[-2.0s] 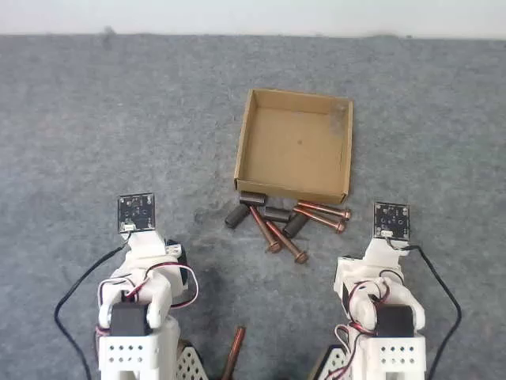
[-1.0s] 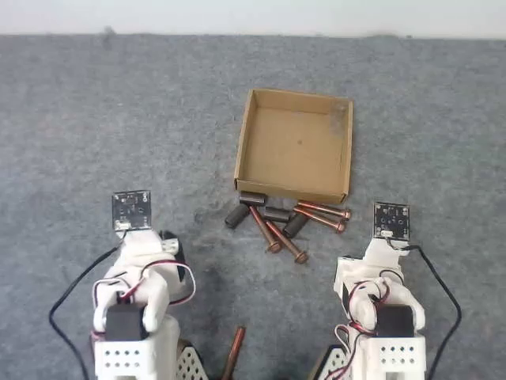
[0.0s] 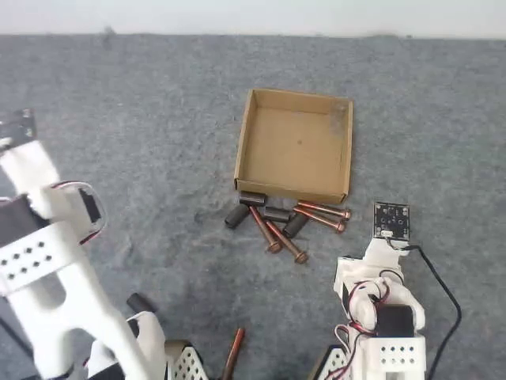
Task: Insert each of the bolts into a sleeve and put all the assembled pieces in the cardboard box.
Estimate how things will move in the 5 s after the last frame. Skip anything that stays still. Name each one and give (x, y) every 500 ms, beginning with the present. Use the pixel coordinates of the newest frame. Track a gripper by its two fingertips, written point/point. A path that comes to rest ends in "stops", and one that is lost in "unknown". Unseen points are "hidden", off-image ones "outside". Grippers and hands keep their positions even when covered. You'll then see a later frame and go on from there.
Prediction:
right gripper: (360, 259)/(366, 260) (360, 259)/(366, 260) (360, 259)/(366, 260) (353, 260)/(360, 260) (318, 254)/(325, 253) (279, 233)/(288, 229) (264, 278)/(272, 267) (250, 323)/(255, 305) (239, 345)/(246, 329) (231, 354)/(240, 344) (226, 359)/(236, 355)

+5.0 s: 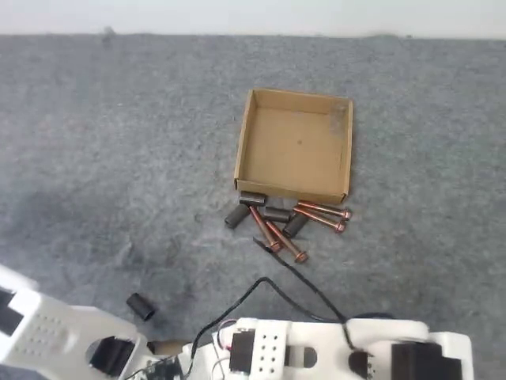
right gripper: (226, 359)/(236, 355) (225, 283)/(231, 275) (227, 255)/(236, 246) (201, 275)/(213, 261) (160, 305)/(170, 289) (149, 307)/(161, 293) (139, 309)/(151, 298) (138, 302)/(149, 291) (171, 280)/(182, 270) (248, 246)/(261, 239) (328, 217)/(343, 213)

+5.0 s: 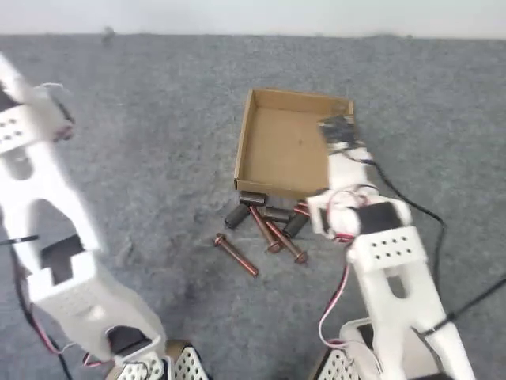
black sleeve: hidden hidden hidden (376, 248) (375, 247) (372, 247) (369, 246) stops
left gripper: (41, 131)/(47, 127) (142, 173)/(149, 171) (153, 208)/(161, 206) (142, 211)/(149, 207) (130, 200)/(138, 197) (131, 199)/(138, 196) (132, 199)/(139, 196) (134, 199)/(141, 196) (164, 208)/(175, 206) (204, 230)/(222, 231) (219, 244)/(237, 247)
right gripper: (328, 217)/(343, 213) (376, 234)/(391, 235) (380, 243)/(396, 244) (369, 244)/(384, 244) (367, 244)/(382, 242) (364, 244)/(379, 241) (361, 244)/(376, 240) stops

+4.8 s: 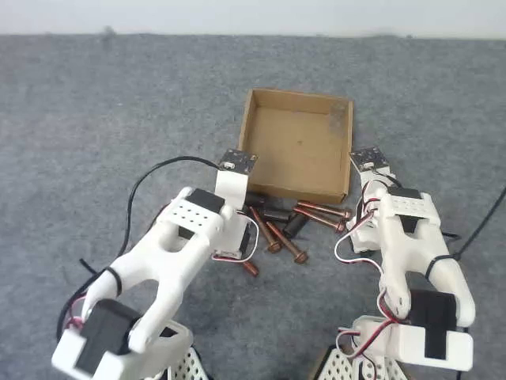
copper bolt: (236, 254) (232, 256) (217, 250) (202, 244) (203, 244) (204, 242) (193, 236) (182, 231) stops
black sleeve: (367, 244) (367, 244) (367, 244) (367, 244) (367, 244) (367, 244) hidden hidden hidden (367, 99) (307, 132)
left gripper: (217, 241)/(240, 246) (222, 247)/(234, 248) (210, 241)/(221, 241) (198, 234)/(208, 235) (195, 233)/(213, 232) (198, 227)/(212, 228) (187, 222)/(199, 222) (175, 216)/(186, 215) stops
right gripper: (359, 243)/(374, 237) (359, 243)/(374, 237) (359, 243)/(374, 237) (359, 243)/(374, 237) (359, 243)/(374, 237) (359, 243)/(374, 237) (368, 198)/(383, 194) (377, 152)/(392, 150) (369, 121)/(384, 119) (359, 100)/(375, 101) (299, 134)/(315, 133)

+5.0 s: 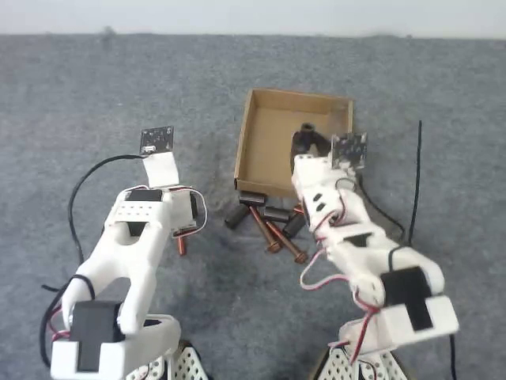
copper bolt: (179, 228) (179, 228) (179, 228) (180, 224) (188, 193) (212, 155) (247, 151) (277, 147) (283, 143) (283, 149) (282, 157)
black sleeve: (307, 132) (296, 163) (292, 168) (290, 174) (288, 185) stops
left gripper: (173, 214)/(183, 212) (173, 214)/(183, 212) (173, 214)/(183, 212) (174, 209)/(184, 207) (183, 178)/(193, 178) (208, 142)/(219, 144) (243, 138)/(256, 141) (272, 134)/(286, 138) (278, 130)/(292, 134) (278, 136)/(292, 140) (277, 144)/(290, 148)
right gripper: (299, 134)/(315, 133) (288, 165)/(305, 163) (283, 169)/(301, 167) (281, 175)/(299, 172) (280, 186)/(297, 182) stops

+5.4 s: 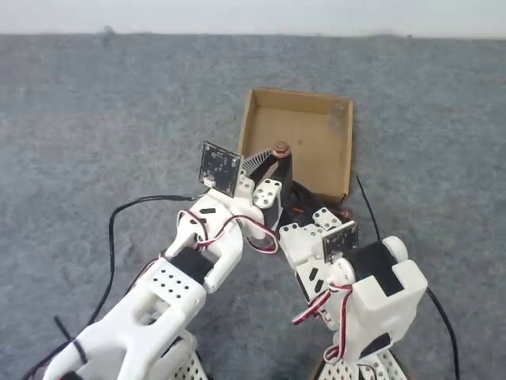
copper bolt: (279, 163) (279, 176) (285, 185) (290, 188) (289, 188) (289, 188) (306, 176) (317, 156) (316, 138) (314, 120) hidden
black sleeve: (287, 187) (286, 187) (288, 187) (290, 186) (289, 186) (289, 186) (306, 174) hidden hidden hidden hidden
left gripper: (274, 152)/(287, 156) (273, 166)/(286, 170) (272, 175)/(294, 185) (272, 178)/(302, 192) (270, 175)/(298, 195) (239, 172)/(253, 183) (190, 181)/(195, 181) (169, 188)/(174, 188) stops
right gripper: (278, 188)/(296, 184) (278, 188)/(295, 184) (280, 187)/(297, 183) (281, 186)/(299, 182) (280, 186)/(298, 182) (280, 186)/(298, 182) (297, 173)/(316, 171) (309, 154)/(327, 153) (308, 138)/(324, 134) (307, 121)/(322, 115) (326, 135)/(342, 131)

